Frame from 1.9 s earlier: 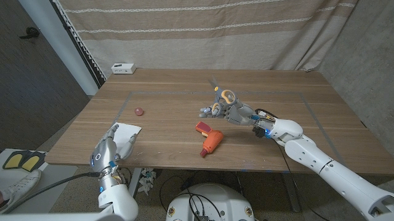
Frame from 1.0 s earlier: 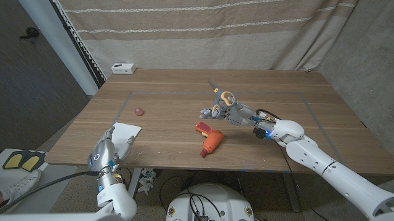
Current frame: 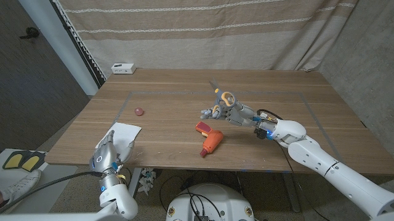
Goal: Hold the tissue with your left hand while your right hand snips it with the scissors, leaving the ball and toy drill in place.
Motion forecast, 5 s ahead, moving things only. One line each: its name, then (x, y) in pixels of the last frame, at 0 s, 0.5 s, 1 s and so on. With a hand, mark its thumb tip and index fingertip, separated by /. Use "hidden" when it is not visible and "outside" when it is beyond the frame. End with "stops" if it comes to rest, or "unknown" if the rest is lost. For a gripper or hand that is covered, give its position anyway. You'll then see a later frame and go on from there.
white tissue: (119, 138) (119, 138) (119, 138) (119, 138) (119, 138) (122, 137) (126, 137) (128, 139) (134, 137) (142, 134) (149, 128)
left robot hand: (134, 142)/(113, 131) (134, 145)/(116, 135) (136, 147)/(119, 137) (136, 148)/(121, 139) (135, 149)/(119, 141) (132, 149)/(120, 142) (129, 150)/(123, 143) (126, 152)/(125, 146) (128, 148)/(128, 142) (132, 141)/(131, 136) (137, 133)/(137, 128)

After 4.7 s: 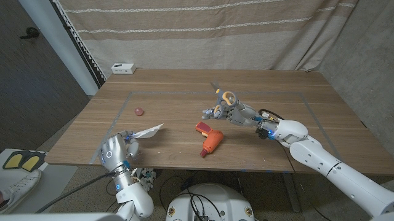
white tissue: (145, 133) (151, 125) (158, 117) (164, 110) (168, 107) (173, 104) (177, 99) (179, 95) (184, 92) (189, 89) (191, 87)
grey and orange scissors: (222, 100) (222, 101) (222, 103) (223, 104) (224, 104) (224, 105) (225, 107) (226, 109) (225, 111) stops
left robot hand: (133, 139)/(132, 133) (140, 130)/(139, 124) (146, 121)/(146, 115) (152, 113)/(153, 107) (157, 110)/(157, 104) (160, 107)/(162, 101) (164, 102)/(165, 97) (166, 98)/(168, 93) (172, 94)/(174, 89) (176, 90)/(178, 86) (179, 87)/(181, 83)
right robot hand: (230, 98)/(203, 112) (230, 99)/(204, 113) (231, 100)/(204, 115) (231, 102)/(205, 116) (232, 102)/(206, 117) (234, 103)/(206, 117) (235, 105)/(206, 119) (236, 107)/(207, 121) (235, 110)/(207, 124) (233, 112)/(206, 126) (232, 112)/(205, 125)

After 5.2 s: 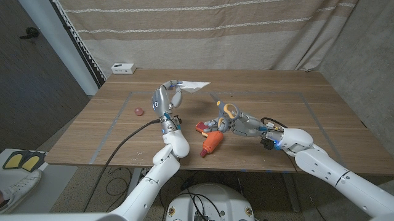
white tissue: (191, 86) (193, 85) (194, 84) (196, 84) (198, 84) (197, 86) (197, 87) (198, 86) (199, 85) (202, 85) (203, 86)
left robot hand: (179, 87)/(181, 82) (180, 85)/(183, 81) (181, 84)/(184, 79) (183, 83)/(187, 79) (185, 83)/(189, 78) (185, 84)/(189, 79) (185, 85)/(188, 81) (186, 84)/(189, 80) (187, 83)/(190, 79) (189, 82)/(192, 78) (190, 83)/(194, 78)
right robot hand: (232, 111)/(205, 123) (231, 111)/(204, 123) (230, 110)/(203, 122) (231, 109)/(202, 121) (232, 109)/(201, 119) (237, 106)/(202, 115) (242, 104)/(201, 114) (243, 106)/(200, 117) (243, 108)/(199, 120) (240, 109)/(198, 121) (236, 109)/(197, 122)

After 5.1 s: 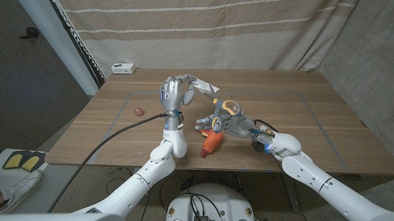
right robot hand: (235, 109)/(197, 122) (233, 108)/(198, 122) (234, 107)/(200, 121) (235, 107)/(201, 120) (236, 107)/(202, 120) (234, 107)/(201, 120) (232, 107)/(200, 120) (229, 109)/(201, 120) (224, 112)/(202, 120) stops

